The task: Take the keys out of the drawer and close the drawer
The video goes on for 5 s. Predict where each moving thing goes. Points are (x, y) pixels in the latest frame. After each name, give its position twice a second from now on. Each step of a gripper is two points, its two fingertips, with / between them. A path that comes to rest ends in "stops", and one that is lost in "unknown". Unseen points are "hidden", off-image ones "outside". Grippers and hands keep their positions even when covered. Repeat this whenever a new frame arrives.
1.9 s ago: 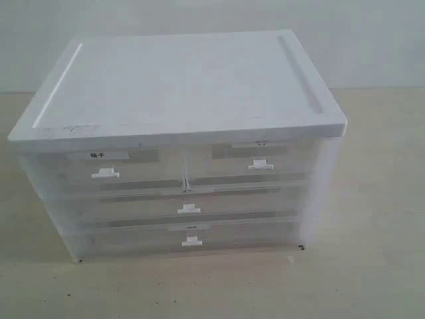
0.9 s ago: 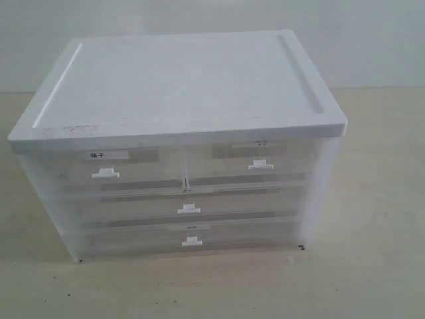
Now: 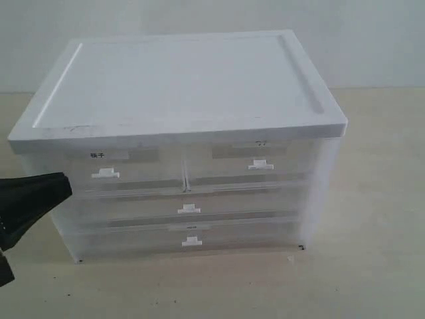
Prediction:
robot's right gripper: outside outside outside (320, 208)/(321, 173) (263, 194)/(263, 161) (263, 187)/(263, 157) (264, 169)/(264, 168) (270, 177)/(270, 177) (262, 192)/(263, 159) (255, 196)/(255, 165) (267, 179)/(269, 160)

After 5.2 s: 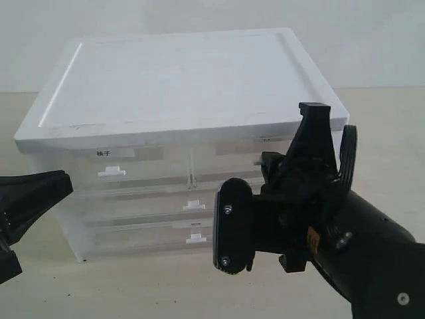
white plastic drawer cabinet: (184, 139) (184, 139) (184, 139) (184, 139) (184, 139) (184, 139) (184, 139) (184, 139) (184, 139) (184, 140) (192, 144)
small clear plastic drawer: (260, 146) (265, 162) (269, 173) (270, 174) (270, 173) (270, 173) (270, 173) (270, 173) (270, 173) (272, 174) (279, 192)
robot's right gripper: (269, 168)/(269, 166) (271, 187)/(271, 186) (275, 204)/(275, 203) (276, 230)/(276, 230) (264, 236)/(264, 236) (310, 165)/(351, 106) (315, 220)/(332, 167) (254, 192)/(262, 145) (243, 196)/(248, 152) (262, 207)/(262, 181) (282, 219)/(282, 190)

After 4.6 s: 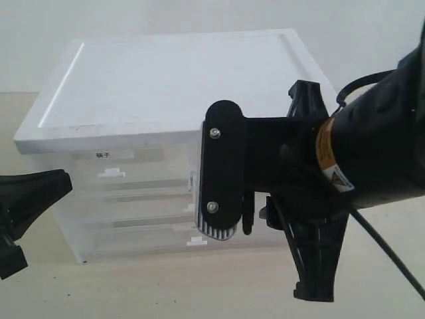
white plastic drawer cabinet: (185, 140) (195, 146) (203, 150) (203, 150) (203, 150) (203, 150) (205, 146) (207, 144) (208, 143) (211, 141) (211, 141)
small clear plastic drawer: (274, 175) (281, 198) (285, 215) (281, 227) (279, 238) (279, 239) (290, 228) (294, 225) (295, 224) (300, 218) (301, 218)
bunch of keys with blue fob: hidden hidden hidden hidden hidden (267, 199) hidden hidden hidden (279, 191) (278, 200)
robot's left gripper: (70, 178)/(72, 180) (74, 166)/(75, 168) (78, 165)/(80, 167) (78, 165)/(80, 167) (78, 165)/(80, 167) (78, 167)/(80, 168) (80, 169)/(81, 170) (80, 169)/(82, 171) (80, 169)/(82, 171) (82, 173)/(84, 174) (82, 173)/(84, 174)
robot's right gripper: (265, 210)/(265, 183) (281, 219)/(281, 190) (266, 241)/(266, 238) (250, 277)/(250, 273) (250, 282)/(249, 265) (254, 236)/(275, 176) (238, 229)/(267, 181) (262, 198)/(263, 197) (271, 165)/(271, 165) (250, 216)/(294, 160) (255, 207)/(265, 194)

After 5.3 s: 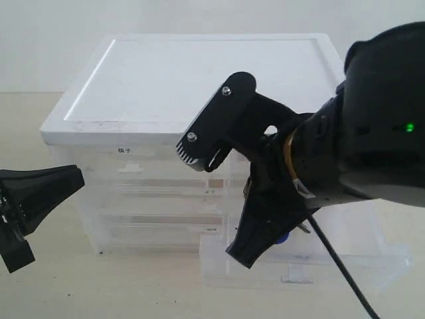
small clear plastic drawer: (301, 219) (301, 219) (301, 220) (300, 222) (300, 223) (302, 220) (306, 217) (312, 213) stops
bunch of keys with blue fob: (276, 208) (276, 208) (277, 210) (279, 210) (282, 208) (282, 191) (289, 170) (268, 158) (262, 166) (282, 242) (284, 248)
robot's left gripper: (82, 173)/(84, 174) (82, 173)/(84, 174) (83, 174)/(85, 175) (84, 174)/(85, 176) (84, 175)/(86, 177) (84, 175)/(86, 177) (84, 175)/(86, 177) (84, 176)/(86, 177) (84, 176)/(86, 177) (87, 181)/(89, 182) (89, 184)/(90, 186)
robot's right gripper: (261, 190)/(261, 190) (280, 145)/(281, 145) (246, 223)/(286, 171) (248, 223)/(286, 178) (272, 204)/(273, 203) (270, 175)/(270, 174) (293, 152)/(294, 152) (272, 141)/(272, 140) (242, 123)/(242, 123) (276, 175)/(294, 151) (259, 234)/(293, 191)

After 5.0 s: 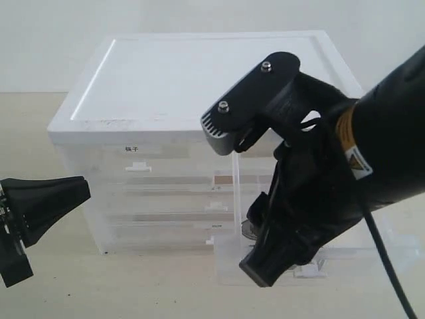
small clear plastic drawer: (312, 215) (311, 215) (312, 216) (314, 216) (315, 216) (319, 217) (317, 218) (315, 220) (320, 221) (326, 222) (325, 223)
bunch of keys with blue fob: (284, 248) (284, 249) (285, 248) (287, 247) (289, 246) (297, 245) (296, 246) (295, 249) (303, 249) (314, 246) (313, 247)
robot's left gripper: (89, 184)/(91, 186) (89, 184)/(91, 186) (89, 184)/(91, 186) (89, 184)/(91, 186) (96, 198)/(97, 200) stops
robot's right gripper: (256, 236)/(290, 193) (250, 239)/(279, 197) (272, 206)/(273, 206) (275, 185)/(284, 176) (275, 230)/(301, 202) (307, 182)/(307, 182) (272, 195)/(283, 183) (286, 242)/(321, 200) (300, 218)/(301, 216) (301, 181)/(301, 181) (320, 258)/(328, 217)

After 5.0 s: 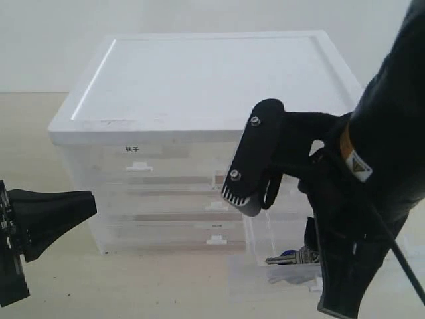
small clear plastic drawer: (325, 223) (325, 223) (319, 215) (316, 207) (315, 201) stops
bunch of keys with blue fob: (313, 247) (313, 247) (312, 237) (311, 229) (312, 225) (315, 224) (316, 224) stops
robot's right gripper: (320, 258)/(328, 217) (321, 259)/(325, 217) (318, 250)/(321, 211) (312, 180)/(312, 179) (282, 226)/(293, 186) (276, 221)/(287, 183) (277, 212)/(283, 193) (288, 184)/(288, 184) (289, 208)/(304, 175) (280, 209)/(306, 170) (299, 184)/(300, 184)

